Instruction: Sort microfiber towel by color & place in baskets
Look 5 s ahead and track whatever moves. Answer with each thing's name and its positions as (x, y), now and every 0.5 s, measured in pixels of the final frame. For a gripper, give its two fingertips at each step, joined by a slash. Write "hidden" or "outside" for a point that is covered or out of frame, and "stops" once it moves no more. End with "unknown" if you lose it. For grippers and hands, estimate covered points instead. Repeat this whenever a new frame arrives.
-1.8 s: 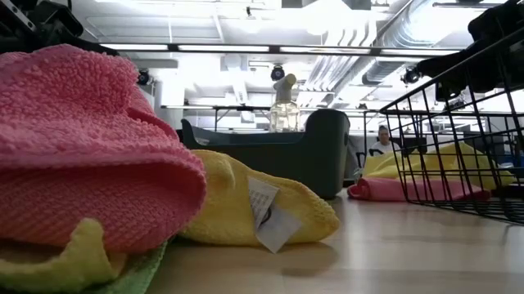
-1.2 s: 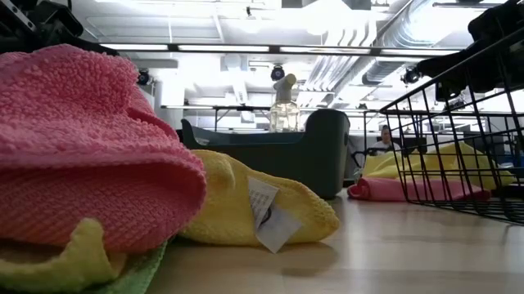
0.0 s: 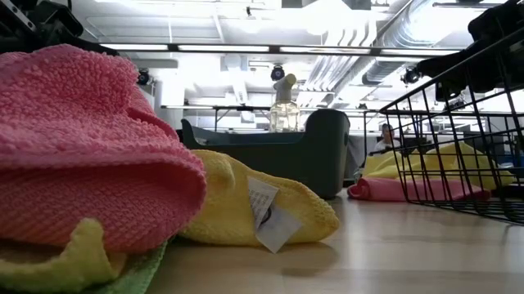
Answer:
yellow microfiber towel: (434, 167) (434, 167) (434, 167) (434, 167) (427, 157) (410, 134) (372, 75) (290, 27) (252, 30) (258, 53) (270, 85)
robot's right gripper: (418, 69)/(418, 69) (420, 21)/(420, 21) (409, 31)/(410, 34) (429, 126)/(444, 122) (431, 153)/(454, 148) (431, 125)/(432, 125) outside outside outside outside outside

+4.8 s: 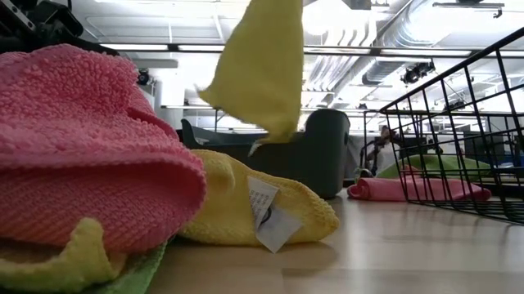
yellow microfiber towel: (261, 67) (280, 109) (286, 135) (292, 142) hidden hidden hidden hidden hidden hidden hidden
green microfiber towel: (436, 171) (436, 171) (436, 171) (436, 171) (436, 171) (436, 171) (436, 171) (436, 169) (426, 138) (409, 89) (379, 43)
robot's right gripper: outside (260, 21)/(260, 21) (286, 97)/(286, 97) (279, 99)/(283, 105) (280, 53)/(288, 73) (350, 103)/(365, 105) (414, 151)/(442, 145) (420, 169)/(439, 161) (420, 108)/(420, 108) (411, 48)/(411, 48) outside

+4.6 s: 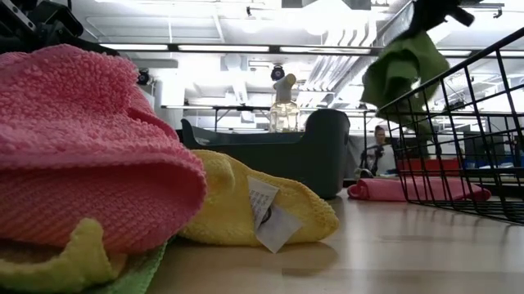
green microfiber towel: (405, 80) (373, 34) (436, 90) (486, 140) (483, 162) (481, 169) stops
robot's left gripper: (120, 39)/(120, 39) (120, 39)/(120, 39) (120, 39)/(120, 39) (120, 39)/(120, 39) (120, 39)/(120, 39) (120, 39)/(120, 39) (124, 25)/(124, 25) outside (127, 97)/(138, 92) (135, 140)/(147, 139) (133, 154)/(139, 155)
robot's right gripper: (404, 42)/(404, 42) outside outside outside outside (422, 0)/(425, 38) (360, 42)/(373, 68) (346, 38)/(359, 65) (345, 42)/(357, 67) stops

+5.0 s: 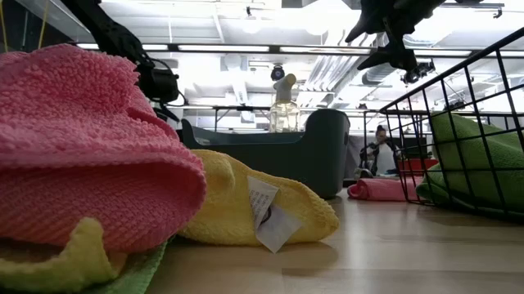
green microfiber towel: hidden (170, 110) (224, 62) (257, 40) (261, 28) hidden hidden hidden (499, 76) (486, 113) (483, 118)
robot's left gripper: (133, 154)/(139, 155) (167, 65)/(167, 65) outside outside outside outside outside outside outside outside outside
robot's right gripper: (347, 44)/(359, 69) (331, 9)/(337, 40) outside outside outside outside outside outside (522, 13)/(522, 13) (479, 94)/(479, 97) (493, 35)/(473, 64)

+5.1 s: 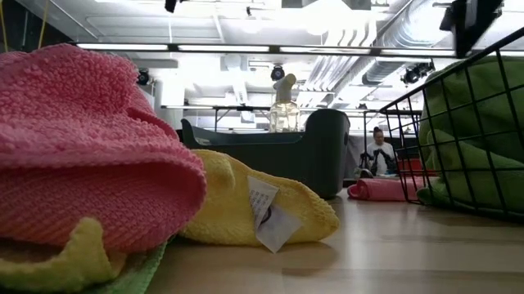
pink microfiber towel: (416, 189) (416, 189) (416, 189) (419, 189) (409, 165) (365, 76) (339, 8) (361, 0) (319, 0) (242, 0) hidden
robot's left gripper: outside (227, 14)/(232, 2) outside outside outside outside outside outside outside outside outside
robot's right gripper: (473, 34)/(458, 60) (397, 139)/(418, 142) (408, 181)/(435, 185) (426, 195)/(431, 195) (420, 167)/(420, 167) (365, 28)/(365, 28) outside outside outside outside outside

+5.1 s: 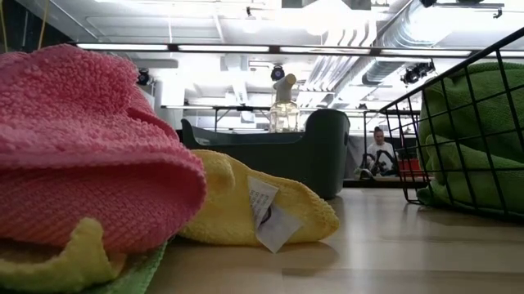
yellow microfiber towel: hidden hidden hidden hidden hidden hidden hidden hidden hidden (223, 47) (236, 100)
robot's left gripper: outside outside outside outside outside (134, 96)/(147, 90) (129, 146)/(141, 149) (125, 172)/(136, 175) (139, 149)/(140, 149) (217, 22)/(217, 22) (269, 32)/(269, 32)
robot's right gripper: outside outside/(364, 6) outside/(376, 3) outside/(385, 17) outside/(387, 20) (372, 4)/(382, 26) (355, 23)/(371, 45) (340, 25)/(360, 48) (330, 8)/(348, 35) outside/(337, 16) outside/(338, 16)

